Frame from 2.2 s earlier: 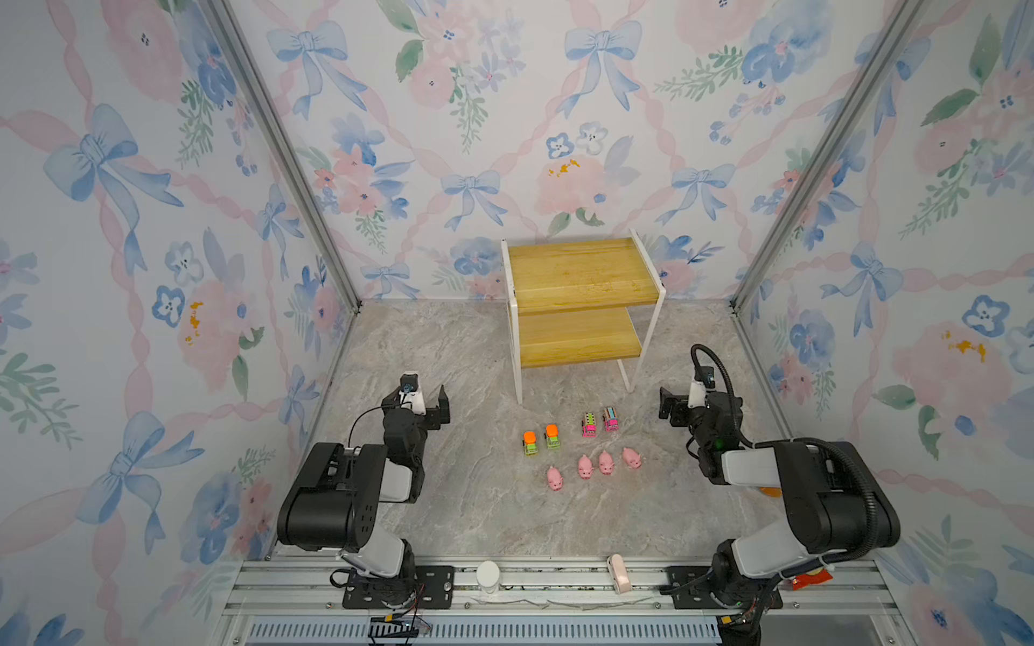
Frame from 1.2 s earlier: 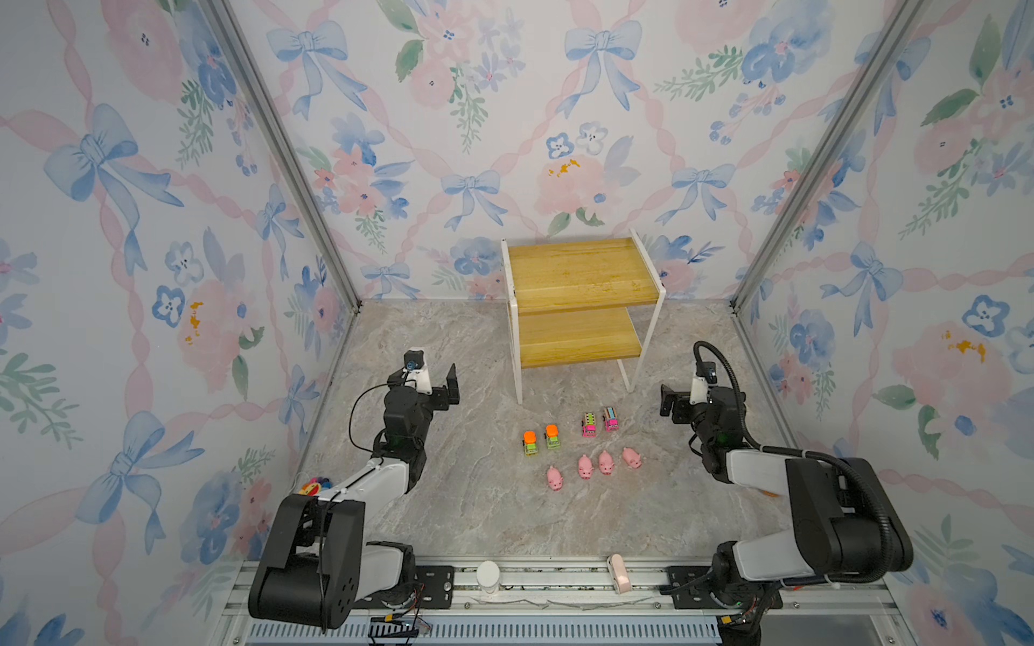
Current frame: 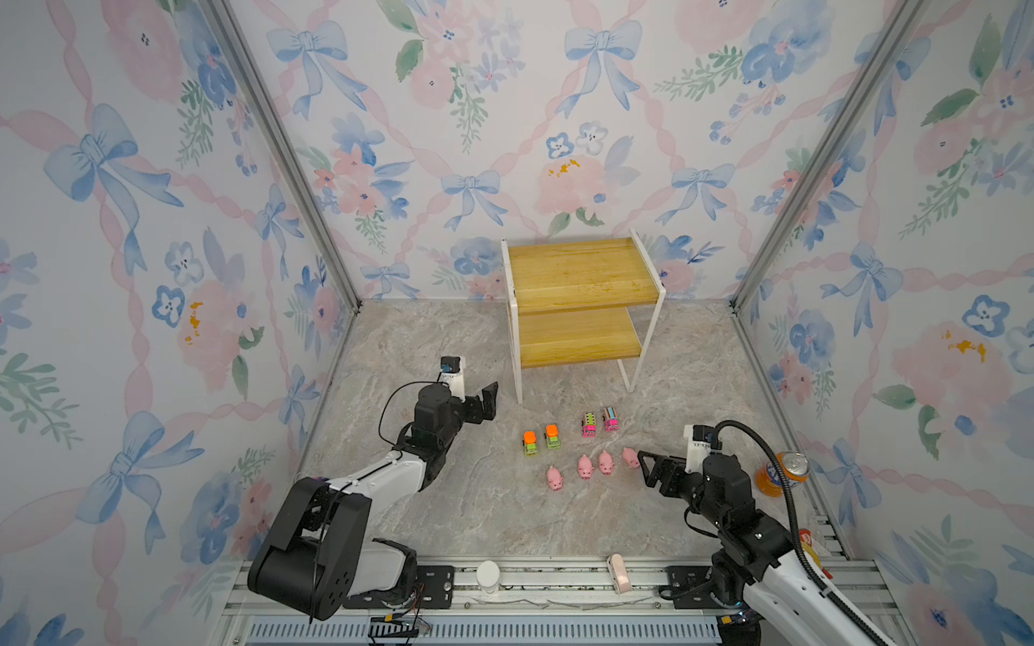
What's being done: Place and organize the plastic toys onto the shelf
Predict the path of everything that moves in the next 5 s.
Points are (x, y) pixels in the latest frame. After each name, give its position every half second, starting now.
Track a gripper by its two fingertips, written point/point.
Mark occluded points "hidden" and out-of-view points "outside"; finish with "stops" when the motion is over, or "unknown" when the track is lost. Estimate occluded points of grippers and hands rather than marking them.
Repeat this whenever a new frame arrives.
pink toy pig: (632, 459) (632, 459) (632, 459) hidden hidden hidden hidden hidden hidden (653, 449) hidden
robot's right gripper: (639, 455)/(667, 460) (640, 466)/(670, 473) (617, 458)/(650, 459) (621, 456)/(647, 455) (617, 459)/(643, 458) (620, 461)/(642, 460) (620, 455)/(637, 456) (630, 451)/(645, 453) (641, 442)/(663, 450) (648, 442)/(671, 448) (644, 452)/(665, 456)

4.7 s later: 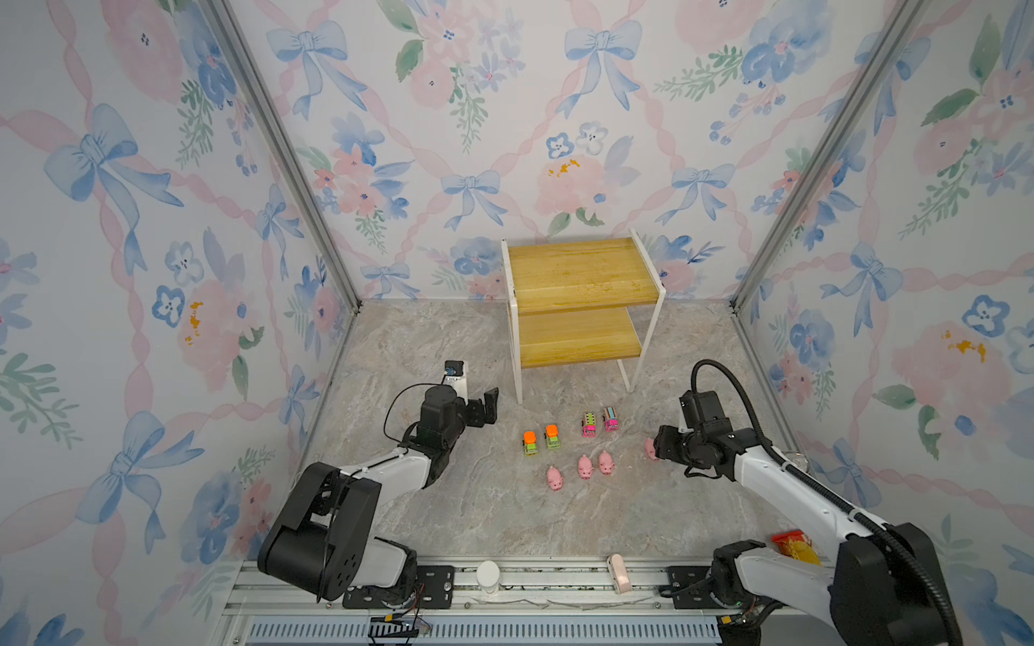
robot's right gripper: (655, 444)/(677, 450) (638, 454)/(659, 458) (627, 450)/(646, 452) (621, 448)/(640, 449) (623, 444)/(642, 446) (624, 442)/(641, 444) (626, 442)/(639, 444) (630, 447)/(640, 448) (631, 449)/(640, 450) (636, 446)/(645, 447) (629, 402)/(637, 401)

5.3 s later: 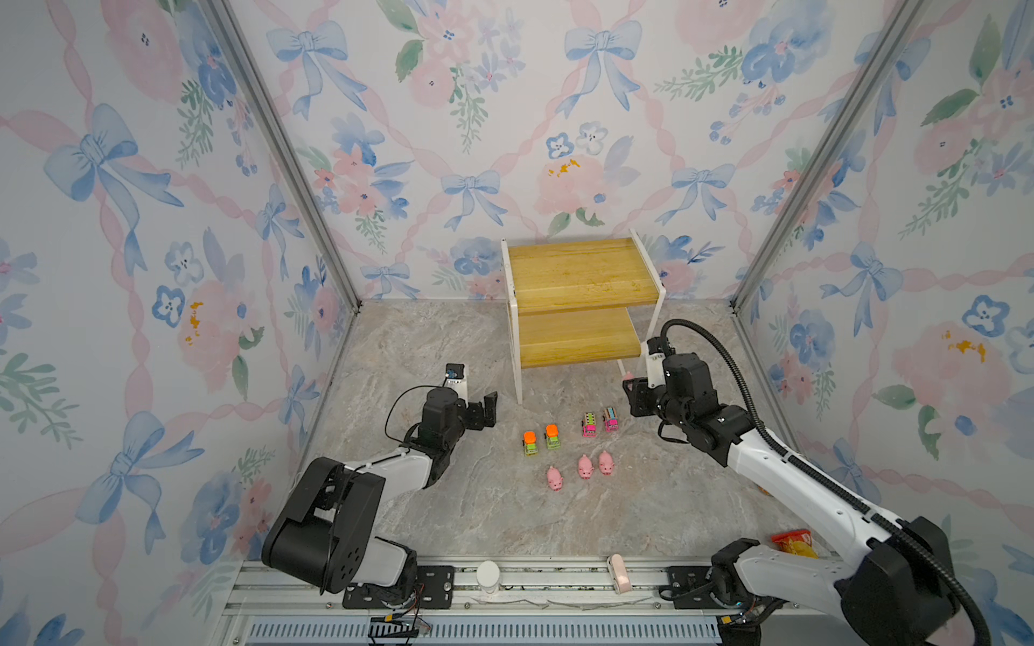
pink toy pig: (632, 384) (625, 365) (623, 354) (621, 342) (614, 338) stops
robot's right gripper: (624, 384)/(633, 383) (617, 370)/(625, 369) (614, 359)/(622, 358) (614, 344)/(622, 343) (607, 340)/(615, 339) (605, 341)/(613, 340) (605, 343)/(614, 341) (604, 342)/(614, 340) (601, 342)/(617, 340) (599, 343)/(620, 340) (602, 344)/(626, 340)

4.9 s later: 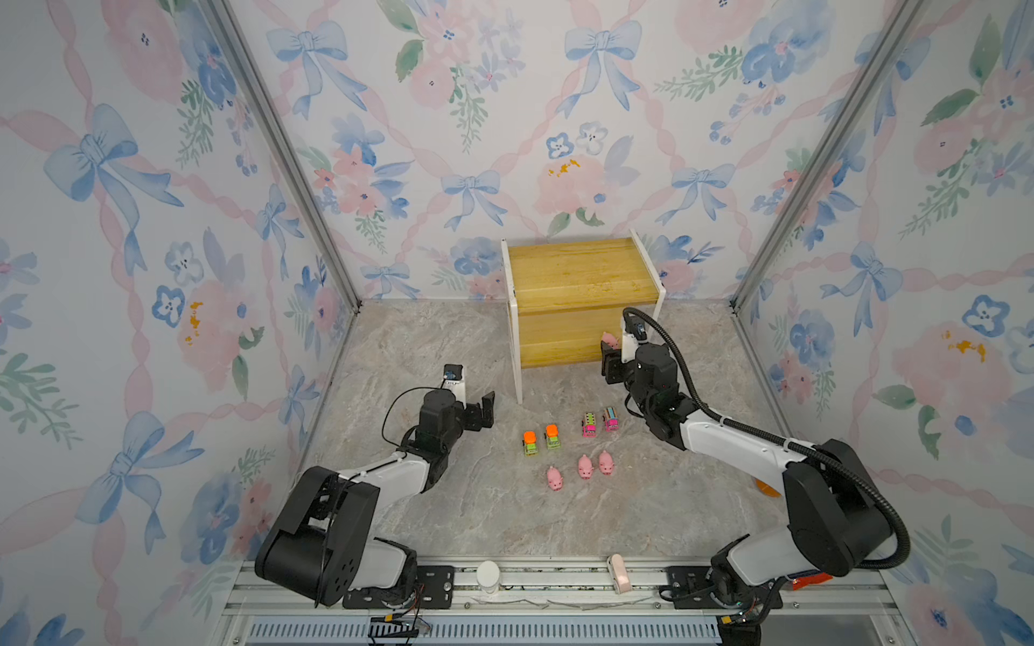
pink toy pig: (606, 462) (606, 462) (606, 462) (606, 462) (606, 462) (606, 462) (607, 461) (611, 458) (611, 455) (612, 455) (610, 436)
robot's right gripper: (601, 343)/(626, 339) (607, 352)/(633, 348) (621, 384)/(648, 378) (605, 461)/(628, 456) (608, 477)/(631, 473) (599, 477)/(621, 472) (600, 468)/(619, 465) (605, 468)/(623, 465) (604, 465)/(619, 462) (606, 464)/(617, 462) (611, 454)/(621, 452)

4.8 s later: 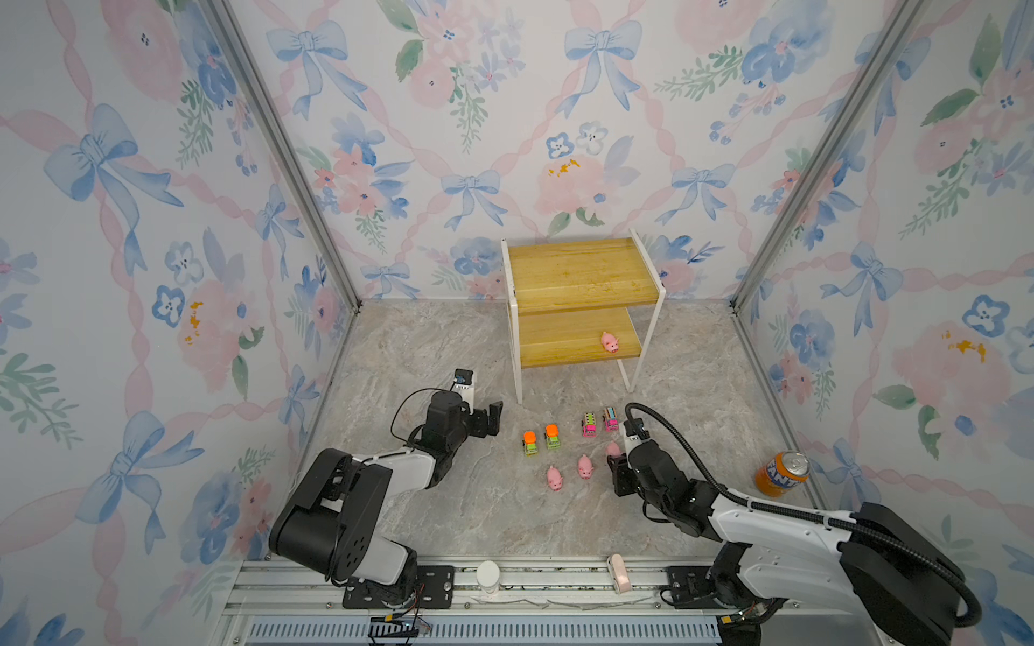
pink toy pig: (614, 451) (603, 414) (580, 368) (583, 356) (583, 351) (583, 345) stops
robot's right gripper: (608, 459)/(619, 457) (600, 426)/(610, 423) (574, 377)/(584, 373) (577, 362)/(587, 358) (578, 357)/(589, 354) (579, 349)/(590, 346) (575, 350)/(586, 348) (577, 349)/(588, 347) (575, 347)/(586, 344) (572, 347)/(588, 344) (577, 350)/(597, 346)

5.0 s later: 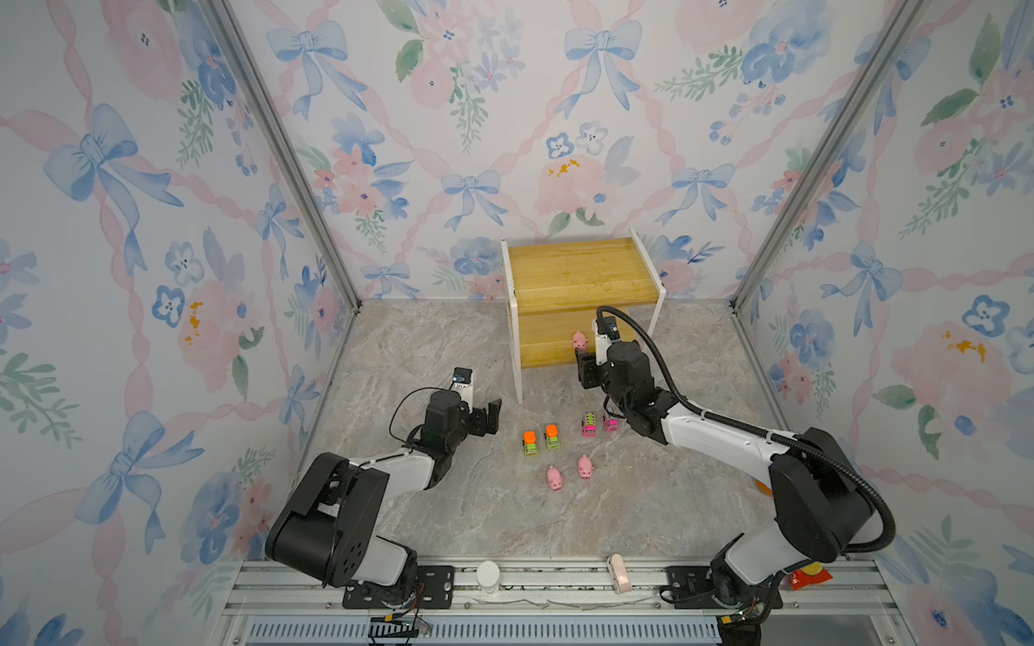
pink toy pig: (585, 467) (585, 467) (585, 467) (585, 467) (587, 464) (590, 462) (592, 461) (593, 459) (593, 459) (585, 446) (562, 384)
robot's right gripper: (577, 350)/(597, 346) (591, 385)/(615, 376) (593, 473)/(616, 464) (578, 479)/(602, 471) (579, 472)/(597, 467) (590, 466)/(607, 462) (587, 471)/(609, 466) (583, 464)/(596, 461) (586, 465)/(594, 463) (579, 450)/(587, 448) (556, 388)/(564, 384)

